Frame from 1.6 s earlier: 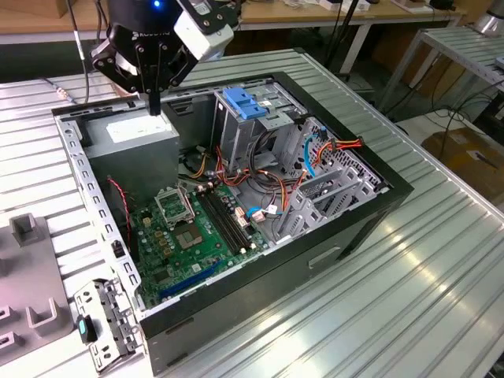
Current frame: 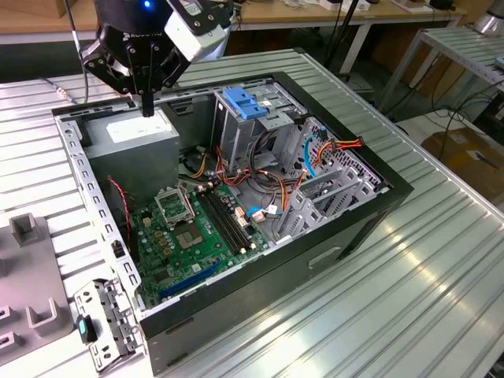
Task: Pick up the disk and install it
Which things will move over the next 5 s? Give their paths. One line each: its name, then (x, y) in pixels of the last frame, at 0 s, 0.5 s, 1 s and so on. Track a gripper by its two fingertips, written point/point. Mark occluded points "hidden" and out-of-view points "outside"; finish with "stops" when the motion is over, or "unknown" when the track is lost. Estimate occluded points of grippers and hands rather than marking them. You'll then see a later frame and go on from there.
gripper: (149, 115)/(149, 115) (147, 115)/(146, 115) (144, 116)/(144, 116) (141, 117)/(141, 117) (138, 117)/(138, 118) (135, 118)/(134, 118) (131, 119)/(130, 119) (128, 120)/(127, 120) (125, 120)/(125, 120) (123, 121)/(122, 121) (119, 122)/(119, 122)

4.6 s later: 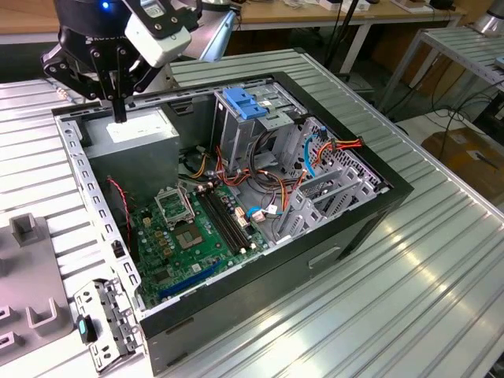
gripper: (122, 121)/(122, 121) (119, 122)/(118, 122) (116, 122)/(115, 123) (113, 123)/(113, 123) (111, 124)/(110, 124) (108, 124)/(108, 124) (105, 125)/(104, 125) (102, 126)/(101, 126) (99, 126)/(98, 127) (95, 127)/(95, 127) (92, 128)/(91, 128)

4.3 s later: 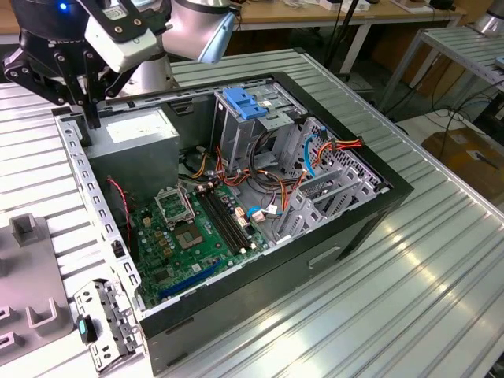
gripper: (96, 127)/(96, 127) (93, 128)/(92, 128) (90, 128)/(90, 128) (87, 129)/(87, 129) (85, 130)/(85, 130) (82, 130)/(81, 130) (78, 131)/(78, 131) (75, 132)/(75, 132) (72, 132)/(72, 133) (69, 133)/(69, 133) (66, 134)/(65, 134)

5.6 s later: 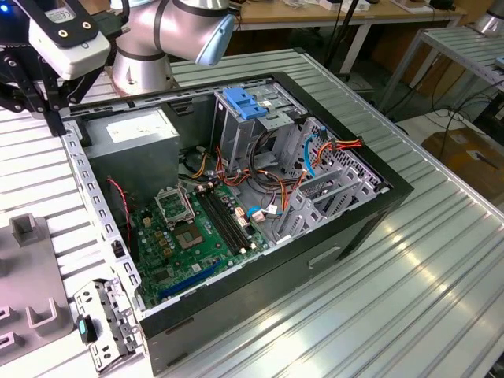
gripper: (61, 135)/(61, 135) (58, 136)/(57, 136) (54, 137)/(54, 137) (52, 137)/(51, 137) (48, 138)/(48, 138) (45, 139)/(44, 139) (41, 140)/(41, 140) (38, 141)/(37, 141) (34, 142)/(34, 142) (30, 142)/(30, 143) (27, 143)/(27, 143)

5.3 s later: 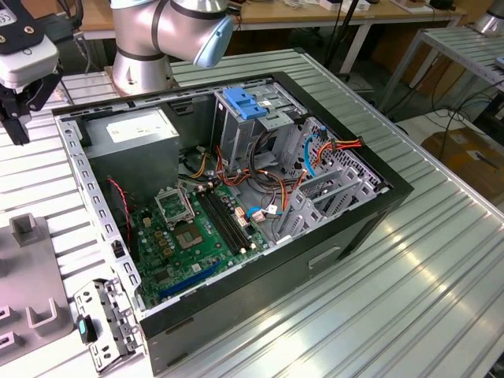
gripper: (26, 144)/(25, 144) (21, 145)/(21, 145) (3, 147)/(3, 148) outside outside outside outside outside outside outside outside

